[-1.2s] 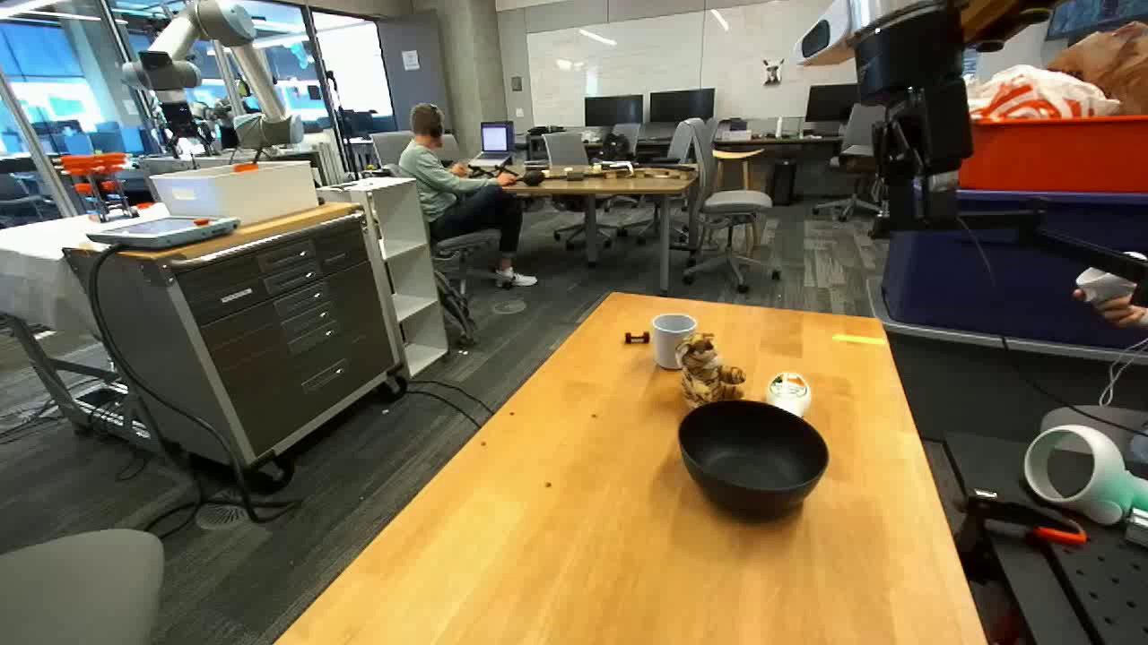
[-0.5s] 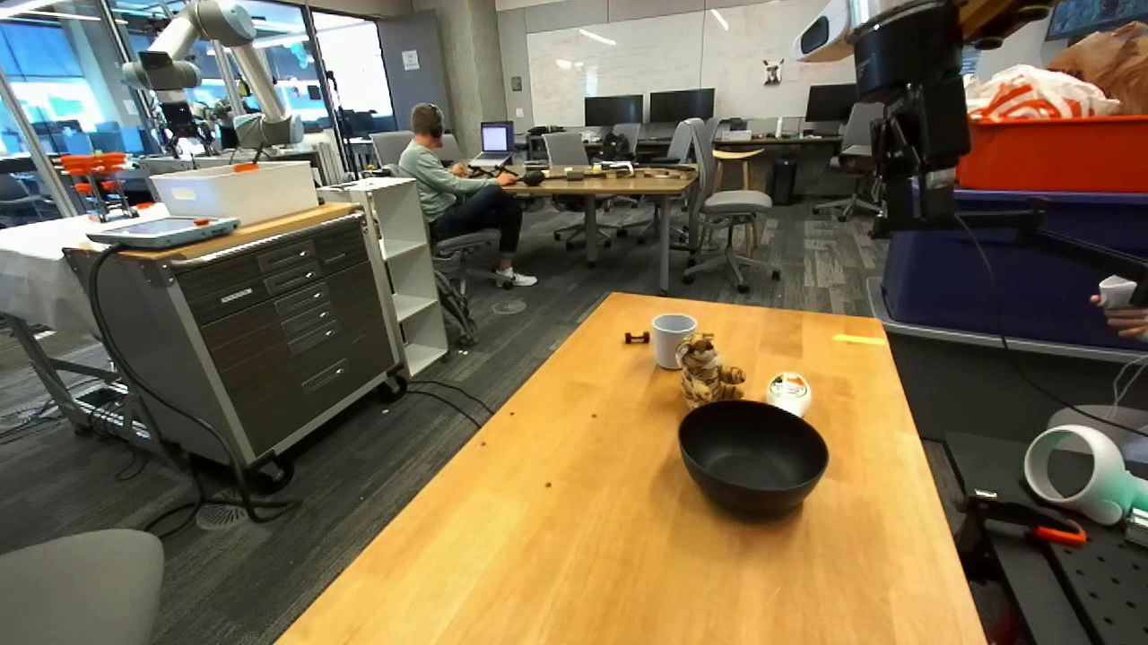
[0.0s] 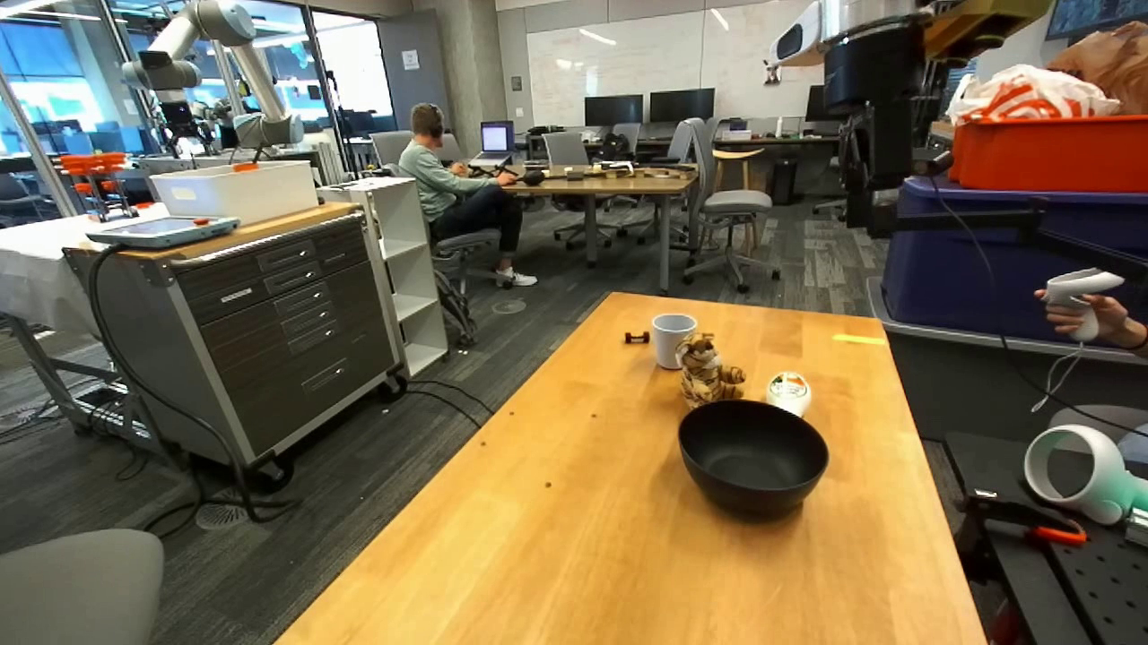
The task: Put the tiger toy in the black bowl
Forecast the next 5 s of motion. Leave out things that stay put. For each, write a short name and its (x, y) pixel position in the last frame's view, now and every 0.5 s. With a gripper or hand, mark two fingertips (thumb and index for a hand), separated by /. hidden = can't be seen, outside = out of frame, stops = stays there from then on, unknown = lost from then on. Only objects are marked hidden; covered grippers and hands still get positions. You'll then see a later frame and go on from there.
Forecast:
tiger plush toy: (709, 373) (709, 373) (709, 373) (709, 373) (709, 373) (709, 373) (708, 373) (707, 374) (704, 374) (687, 356) (674, 322)
human hand with controller: (1074, 294)/(1037, 294) (1020, 298)/(984, 293) (989, 315)/(955, 308) (984, 340)/(950, 335) (988, 366)/(952, 360) (984, 389)/(949, 382) (980, 396)/(947, 390) (984, 395)/(950, 389) (990, 379)/(957, 373) (1019, 335)/(987, 329) (1079, 310)/(1042, 304)
gripper: (861, 227)/(882, 234) (778, 242)/(780, 257) (718, 242)/(705, 260) (704, 258)/(685, 277) (713, 286)/(693, 306) (725, 310)/(706, 332) (732, 331)/(713, 354) (723, 350)/(713, 363) (715, 355)/(712, 359) (702, 342)/(699, 345) (686, 297)/(683, 300)

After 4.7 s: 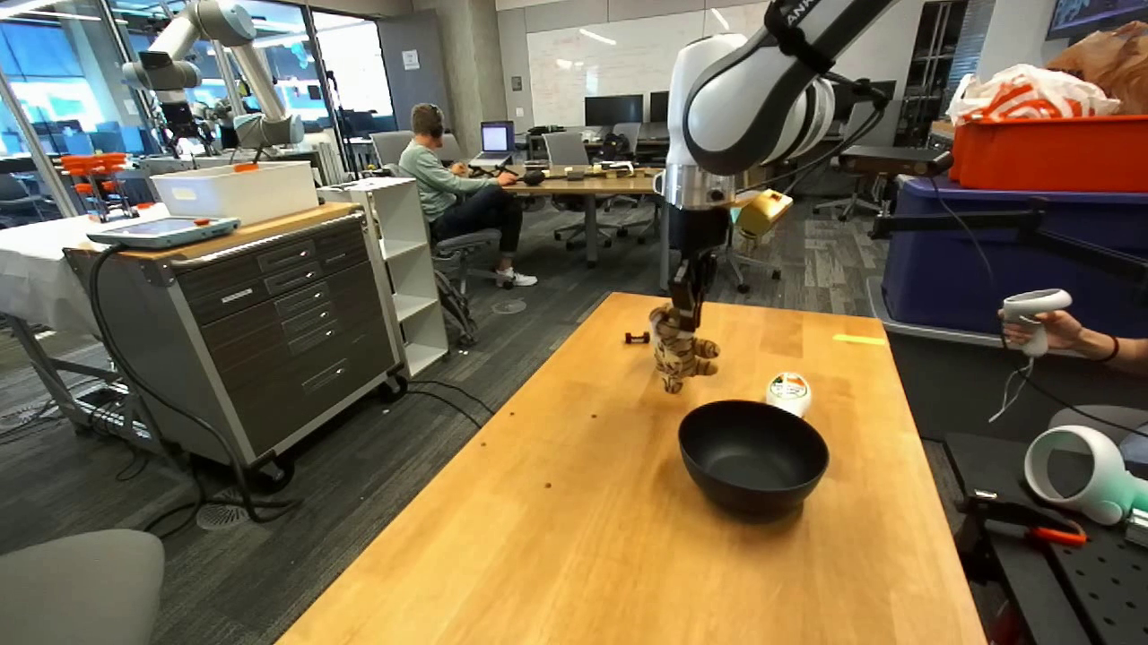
tiger plush toy: (680, 348) (683, 320) (733, 343) (766, 385) (760, 405) (753, 420) (735, 440) (728, 446) stops
human hand with controller: (1031, 317)/(999, 312) (1094, 314)/(1055, 309) (1111, 343)/(1066, 338) (1108, 370)/(1063, 360) (1104, 382)/(1060, 375) (1102, 391)/(1058, 387) (1098, 385)/(1052, 380) (1097, 359)/(1052, 350) (1097, 335)/(1052, 330) (1106, 327)/(1064, 327) (1117, 328)/(1080, 330)
gripper: (694, 326)/(690, 330) (694, 290)/(692, 293) (753, 312)/(752, 316) (782, 355)/(783, 360) (774, 377)/(777, 383) (771, 391)/(774, 397) (767, 395)/(774, 409) (758, 372)/(774, 408) (759, 355)/(780, 392) (803, 335)/(828, 366) (828, 318)/(858, 344)

